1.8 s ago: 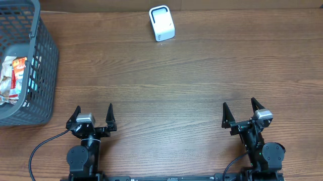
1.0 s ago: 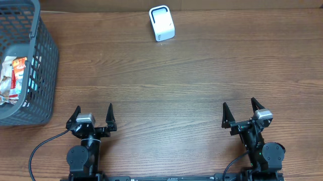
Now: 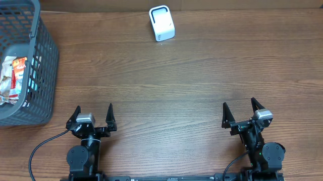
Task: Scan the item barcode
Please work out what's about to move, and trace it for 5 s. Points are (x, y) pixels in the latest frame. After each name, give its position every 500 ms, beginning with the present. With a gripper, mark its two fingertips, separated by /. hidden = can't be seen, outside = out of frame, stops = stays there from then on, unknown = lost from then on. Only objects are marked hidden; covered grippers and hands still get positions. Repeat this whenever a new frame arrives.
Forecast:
robot's left gripper: (82, 107)/(109, 105) (84, 106)/(111, 106) (84, 108)/(114, 113) (74, 82)/(106, 83) (9, 33)/(49, 25) outside/(1, 52) outside/(20, 63) (15, 80)/(37, 70) (24, 82)/(45, 73) (25, 81)/(44, 73) (29, 82)/(42, 77)

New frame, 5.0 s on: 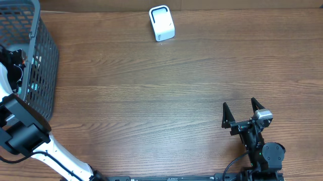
teal and orange snack packet: (21, 75) hidden hidden hidden (145, 76) (154, 81) (166, 86) (173, 90) stops
robot's left gripper: (29, 82)/(42, 77) (5, 63)/(20, 58) outside (56, 47)/(75, 42) (131, 74)/(146, 72) (157, 90)/(170, 89) (162, 90)/(176, 89) (164, 95)/(180, 95) (159, 95)/(183, 95) (163, 82)/(188, 84) (110, 32)/(141, 31)

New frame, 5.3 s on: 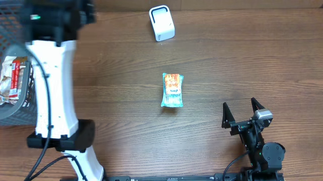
beige and brown snack pouch: (17, 81) (17, 81) (17, 81) (17, 81) (17, 81) (17, 81) (14, 80) (8, 76) (13, 66) (73, 56) (121, 83)
red stick packet: (14, 79) (14, 79) (14, 79) (14, 79) (15, 79) (16, 80) (13, 80) (10, 78) hidden hidden (118, 82)
robot's left gripper: (39, 15)/(75, 8) outside outside outside/(16, 63) outside/(26, 69) (12, 88)/(35, 80) (22, 85)/(27, 83) outside outside (77, 56)/(81, 55) (123, 87)/(126, 86)

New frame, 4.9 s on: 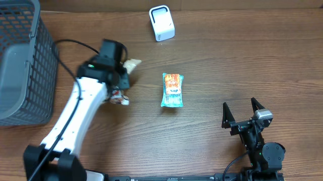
beige and brown snack pouch: (118, 81) (134, 89) (133, 90) (133, 91) (132, 91) (127, 90) (124, 89) (126, 91) (128, 93) (129, 95) (126, 94)
red stick packet: (115, 80) (133, 89) (133, 89) (133, 89) (132, 90) (127, 89) (123, 89) (125, 90) (128, 92) (128, 91) (125, 91)
robot's left gripper: (116, 83)/(120, 82) (133, 91)/(137, 91) (130, 94)/(146, 93) (127, 90)/(141, 90) (126, 95)/(135, 96) (121, 94)/(127, 94) (113, 92)/(130, 94) (119, 93)/(137, 98) (126, 97)/(144, 100) (122, 92)/(139, 93) (122, 91)/(131, 90)

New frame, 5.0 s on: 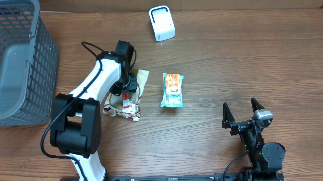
beige and brown snack pouch: (126, 94) (123, 94) (121, 94) stops
red stick packet: (125, 91) (123, 91) (121, 91) (119, 91) (119, 90) (117, 92) stops
robot's left gripper: (122, 92)/(132, 91) (120, 92)/(133, 90) (115, 94)/(126, 92) (114, 91)/(127, 88) (115, 93)/(123, 91) (118, 93)/(119, 93) (116, 93)/(118, 93) (108, 87)/(126, 85) (83, 51)/(111, 45) stops

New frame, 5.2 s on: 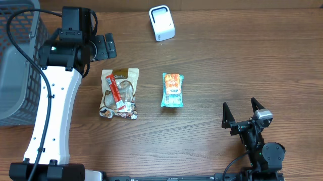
robot's right gripper: (225, 104)/(251, 99) (225, 104)/(251, 99) (225, 104)/(251, 99) (227, 103)/(252, 98) (238, 102)/(265, 97) (241, 86)/(268, 87) (238, 86)/(255, 88) (229, 85)/(248, 88) (220, 89)/(238, 90) (215, 94)/(232, 94) (184, 87)/(198, 83)

